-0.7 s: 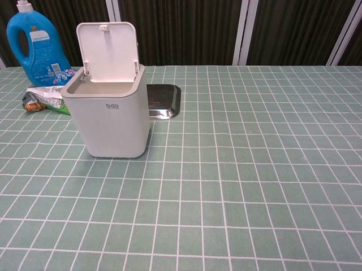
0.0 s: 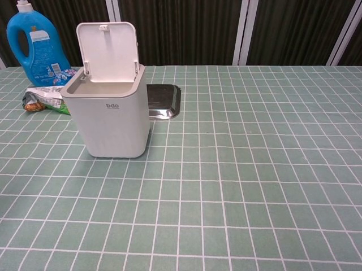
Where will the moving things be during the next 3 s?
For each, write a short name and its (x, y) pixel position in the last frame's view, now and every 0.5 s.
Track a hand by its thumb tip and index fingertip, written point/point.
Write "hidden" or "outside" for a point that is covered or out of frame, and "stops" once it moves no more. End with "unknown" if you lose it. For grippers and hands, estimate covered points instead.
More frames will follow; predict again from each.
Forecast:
white hinged trash bin lid: (108, 53) (108, 53) (108, 53) (105, 69) (104, 79) stops
black five-fingered robot hand: outside (57, 24)/(76, 6) (96, 34)/(109, 15) (87, 79)/(109, 62) (65, 91)/(98, 67) (46, 78)/(85, 42) outside

